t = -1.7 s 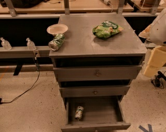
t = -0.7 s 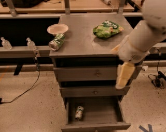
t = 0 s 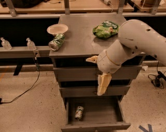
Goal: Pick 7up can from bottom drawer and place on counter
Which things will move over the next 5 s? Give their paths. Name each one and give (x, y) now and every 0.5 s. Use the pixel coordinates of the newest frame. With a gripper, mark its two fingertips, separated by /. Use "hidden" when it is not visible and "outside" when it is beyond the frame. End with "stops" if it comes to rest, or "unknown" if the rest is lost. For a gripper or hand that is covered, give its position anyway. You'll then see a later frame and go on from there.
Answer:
robot gripper: (86, 60)/(99, 95) (80, 67)/(98, 97) (74, 73)/(98, 100) (74, 72)/(98, 97) (76, 75)/(99, 97) (76, 75)/(99, 97) (74, 81)/(97, 100) (72, 88)/(95, 103) (72, 93)/(95, 106) (73, 98)/(96, 111) (74, 104)/(97, 116)

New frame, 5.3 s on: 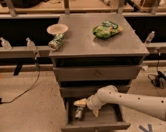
robot gripper: (74, 104)/(97, 116) (76, 105)/(96, 116) (76, 105)/(95, 116) (76, 105)/(93, 115) (75, 104)/(92, 114) (74, 105)/(90, 115) (73, 105)/(89, 115) (73, 107)/(87, 115) (73, 109)/(86, 115) (74, 110)/(84, 115) (75, 111)/(82, 114)

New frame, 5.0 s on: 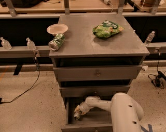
white and green 7up can: (78, 113) (79, 112) (81, 112) (80, 112) (79, 111) (80, 112) (80, 112) (80, 112) (79, 112) (80, 107) (80, 102)
robot gripper: (75, 111)/(82, 114) (77, 110)/(82, 113) (79, 109)/(84, 113) (80, 109)/(84, 113) (80, 108)/(83, 112) (82, 110)/(84, 113) (82, 111)/(84, 114) (82, 111)/(84, 113) (82, 111)/(83, 113) (83, 106)/(84, 109) (84, 101)/(85, 104)

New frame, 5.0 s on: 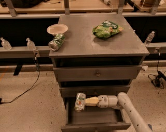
white and green 7up can: (80, 102) (81, 99) (82, 94) (84, 88) (84, 81) (84, 74) (85, 69) (85, 64) (86, 58) (88, 50) (89, 47)
robot gripper: (84, 101)/(85, 104) (85, 97)/(86, 100) (87, 92)/(87, 95) (88, 86)/(88, 89) (89, 78)/(89, 82) (89, 71)/(90, 75) (89, 65)/(90, 70) (90, 60)/(91, 65) (91, 54)/(92, 60) (93, 46)/(94, 52) (94, 42)/(95, 49)

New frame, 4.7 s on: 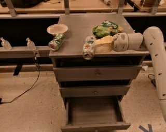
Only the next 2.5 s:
white and green 7up can: (89, 48) (89, 46) (90, 42) (91, 39) (90, 40) (90, 41)
robot gripper: (94, 43)/(95, 50) (94, 41)/(95, 49) (95, 38)/(96, 46) (95, 35)/(96, 44) (94, 36)/(96, 45) (94, 36)/(95, 46)

